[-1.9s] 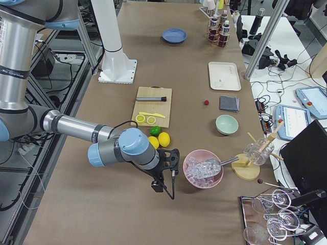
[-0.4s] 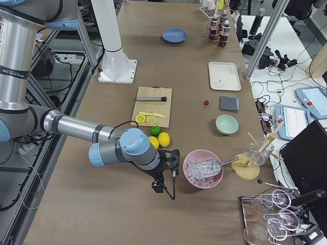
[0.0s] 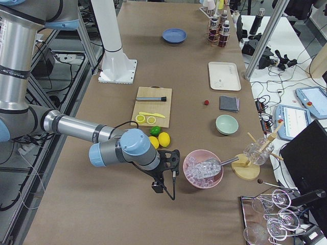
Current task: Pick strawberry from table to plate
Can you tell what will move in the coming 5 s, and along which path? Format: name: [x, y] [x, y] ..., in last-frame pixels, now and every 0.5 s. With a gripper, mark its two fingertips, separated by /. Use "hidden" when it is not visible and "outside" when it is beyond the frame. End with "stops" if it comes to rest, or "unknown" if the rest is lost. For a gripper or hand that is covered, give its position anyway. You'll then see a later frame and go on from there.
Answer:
robot's left gripper: outside outside outside outside outside outside/[175, 2] [179, 12]/[178, 16] [178, 22]/[178, 26] [176, 29]/[176, 32] [175, 31]/[175, 34] [174, 34]/[174, 34]
robot's right gripper: [166, 168]/[165, 188] [166, 169]/[164, 189] [167, 167]/[166, 186] [174, 159]/[174, 178] [174, 157]/[175, 176] [174, 154]/[175, 173] [176, 141]/[177, 158] [182, 129]/[183, 144] [185, 123]/[185, 138] stops

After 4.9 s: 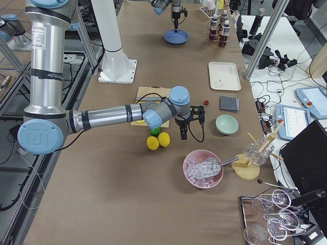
red strawberry: [206, 103] [206, 103] hidden hidden hidden hidden [206, 102] [206, 95] [196, 87] [181, 79] [169, 73]
blue plate: [176, 37] [179, 39] [176, 51] [172, 64] [171, 67] [169, 70] [168, 73] stops
robot's left gripper: [174, 34]/[174, 34] [175, 34]/[175, 34] [175, 43]/[175, 43] [169, 57]/[169, 58] [165, 63]/[165, 64] [165, 66]/[165, 66] [164, 65]/[165, 67] [168, 58]/[170, 61] [176, 47]/[179, 50] [185, 32]/[187, 36] [189, 23]/[190, 26]
robot's right gripper: [184, 123]/[185, 138] [190, 116]/[191, 131] [199, 103]/[200, 116] [204, 99]/[205, 111] [204, 97]/[205, 107] [205, 97]/[206, 106] [207, 99]/[208, 107] [207, 96]/[207, 99] [200, 77]/[200, 80] [180, 68]/[180, 71] [170, 72]/[170, 74]

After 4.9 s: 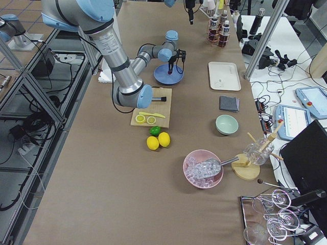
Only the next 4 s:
robot's left gripper: [189, 24]/[190, 27] [190, 22]/[191, 25] [194, 9]/[194, 13] outside outside outside stops
robot's right gripper: [171, 71]/[171, 73] [170, 69]/[170, 75] [186, 72]/[186, 82] [199, 104]/[203, 116] [200, 138]/[208, 155] [197, 156]/[203, 175] stops

